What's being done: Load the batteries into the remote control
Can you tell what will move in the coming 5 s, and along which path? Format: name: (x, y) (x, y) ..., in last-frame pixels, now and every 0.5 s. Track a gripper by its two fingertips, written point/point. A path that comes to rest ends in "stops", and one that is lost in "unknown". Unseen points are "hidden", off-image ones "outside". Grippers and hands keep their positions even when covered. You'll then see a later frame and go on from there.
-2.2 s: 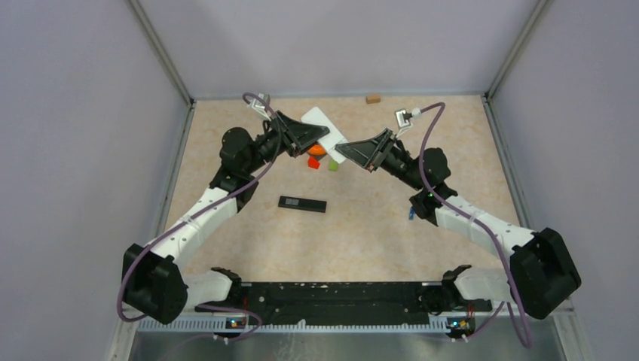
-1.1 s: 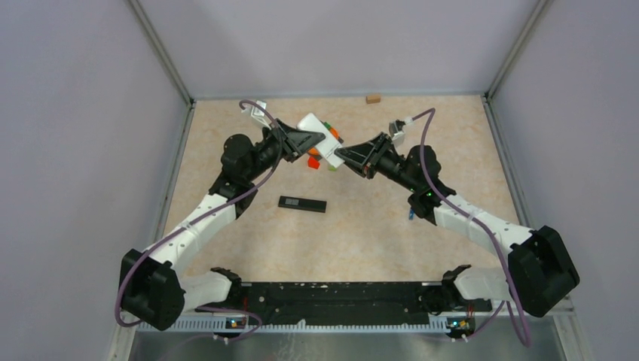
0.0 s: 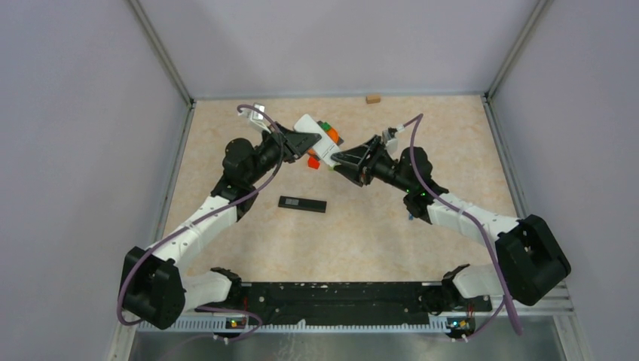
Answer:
white remote control: (318, 141) (319, 141) (319, 141) (314, 142) (312, 145) (316, 152) (320, 151) (324, 149) (323, 151) (321, 155) (320, 156)
white battery cover: (332, 159) (334, 158) (336, 159) (346, 168) (363, 219) stops
robot's left gripper: (317, 136)/(319, 135) (317, 137)/(319, 136) (319, 138)/(321, 137) (315, 139)/(317, 138) (312, 143)/(315, 143) (317, 148)/(319, 149) (324, 149)/(326, 151) (327, 142)/(327, 143) (329, 146)/(328, 148) (328, 155)/(327, 159) (327, 155)/(327, 157)
robot's right gripper: (333, 155)/(335, 165) (335, 157)/(335, 160) (335, 153)/(335, 156) (342, 158)/(342, 158) (361, 216)/(362, 216) (358, 209)/(376, 216) (348, 182)/(361, 182) (335, 171)/(341, 165) (334, 163)/(334, 162) (333, 168)/(334, 167) (341, 162)/(348, 155)

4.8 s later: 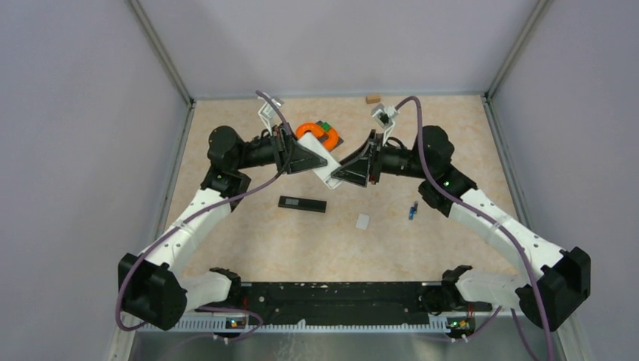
white remote control: (321, 160) (318, 148) (315, 148) (314, 149) (317, 150) (322, 151) (330, 149) stops
black battery: (415, 207) (415, 207) (415, 207) (415, 206) (414, 200) (397, 182) (361, 152) (351, 146) (349, 148) (347, 147) hidden
robot's left gripper: (327, 159)/(327, 161) (320, 146)/(322, 148) (316, 147)/(318, 148) (316, 147)/(318, 149) (317, 148)/(319, 149) (324, 151)/(326, 151) (333, 147)/(335, 146) stops
robot's right gripper: (332, 171)/(335, 165) (388, 157)/(395, 159) (420, 200)/(421, 200) (417, 202)/(421, 203) (417, 203)/(418, 203) (407, 170)/(408, 170) (360, 142)/(361, 142) (357, 134)/(358, 134) (351, 142)/(352, 142) (348, 139)/(351, 140) (346, 140)/(355, 142)

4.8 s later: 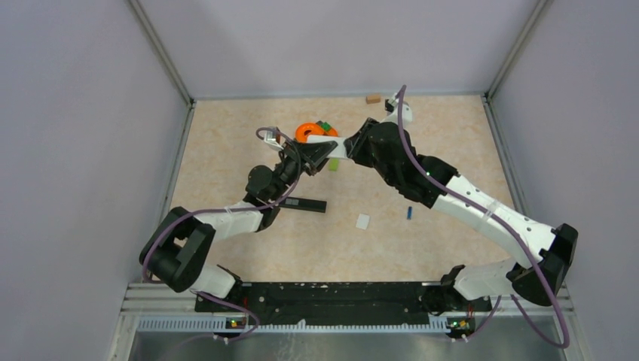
white remote control: (332, 147) (329, 145) (326, 142) (327, 142) (328, 143) (329, 144) (329, 145) (329, 145) (327, 146) (318, 153) (316, 165)
black battery: hidden hidden (343, 141) (344, 141) (345, 143) (346, 145) (346, 146) (346, 146) (344, 146) (334, 154) (331, 170)
robot's left gripper: (335, 143)/(335, 141) (332, 139)/(331, 137) (330, 139)/(328, 137) (330, 139)/(328, 137) (330, 140)/(329, 138) (332, 141)/(330, 140) (332, 142)/(331, 141) (332, 141)/(331, 140) (332, 141)/(331, 140) (322, 148)/(322, 147) (317, 164)/(319, 163)
robot's right gripper: (347, 141)/(353, 143) (347, 136)/(363, 141) (357, 131)/(375, 149) (345, 133)/(353, 158) (344, 127)/(346, 152) (345, 131)/(346, 150) (346, 132)/(346, 149) (346, 133)/(346, 147) (345, 137)/(346, 147) (362, 134)/(370, 154) (396, 194)/(410, 199)

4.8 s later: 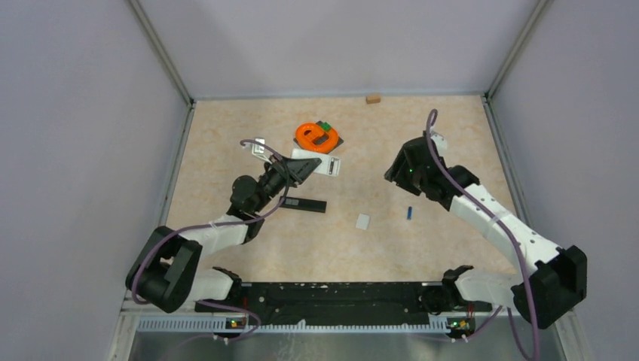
white remote control: (316, 163) (316, 172) (314, 175) (313, 176) (309, 177) (298, 171) (291, 171) (290, 171) (291, 170) (309, 170) (325, 175)
black battery: (332, 167) (331, 177) (329, 181) (327, 182) (323, 183) (313, 176) (306, 174) (305, 174) (306, 174) (323, 176) (339, 180)
blue battery: (409, 212) (409, 212) (409, 214) (409, 215) (412, 218) (412, 218) hidden hidden hidden (368, 173) (351, 188)
robot's left gripper: (318, 159)/(319, 159) (318, 170)/(320, 170) (318, 172)/(320, 172) (315, 173)/(317, 173) (311, 175)/(313, 175) (301, 168)/(303, 168) (293, 168)/(296, 167) (292, 167)/(294, 167) (291, 167)/(293, 167) (312, 167)/(314, 166) (329, 173)/(330, 171)
robot's right gripper: (388, 174)/(402, 181) (405, 209)/(416, 212) (408, 211)/(409, 212) (408, 211)/(412, 217) (413, 185)/(425, 189) (414, 200)/(426, 192) (411, 222)/(420, 209) (410, 217)/(412, 214) (404, 206)/(404, 206) (364, 173)/(365, 173) (351, 188)/(352, 189)

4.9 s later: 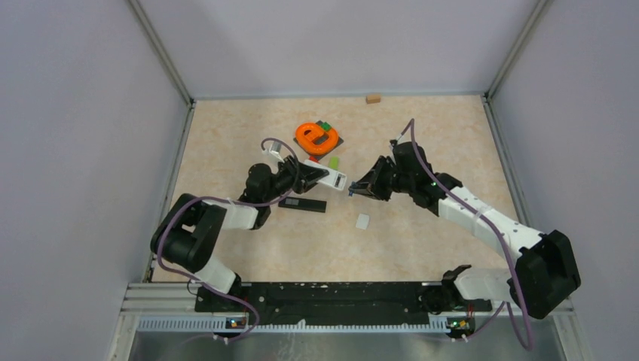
white remote control: (324, 176) (328, 174) (332, 173) (332, 174) stops
robot's left gripper: (327, 174)/(328, 171) (335, 171)/(336, 169) (335, 171)/(336, 170) (335, 172)/(336, 170) (340, 175)/(341, 173) stops
robot's right gripper: (351, 189)/(352, 190) (350, 182)/(350, 182) (349, 182)/(351, 184) (345, 179)/(353, 186) (347, 166)/(369, 172) (337, 196)/(353, 190) (338, 204)/(348, 198) (339, 202)/(347, 198) (336, 199)/(346, 194) stops

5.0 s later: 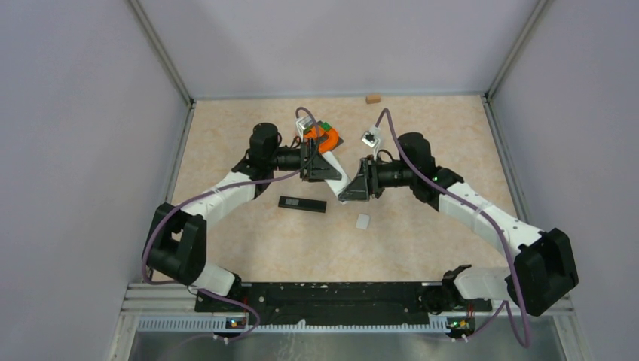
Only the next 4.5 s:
robot's right gripper: (339, 197)/(343, 194) (340, 195)/(343, 192) (341, 192)/(344, 190) (341, 193)/(348, 183) (339, 195)/(347, 185) (340, 191)/(344, 185) (342, 195)/(345, 191) (343, 194)/(345, 192) (343, 187)/(353, 179) (346, 177)/(353, 174)

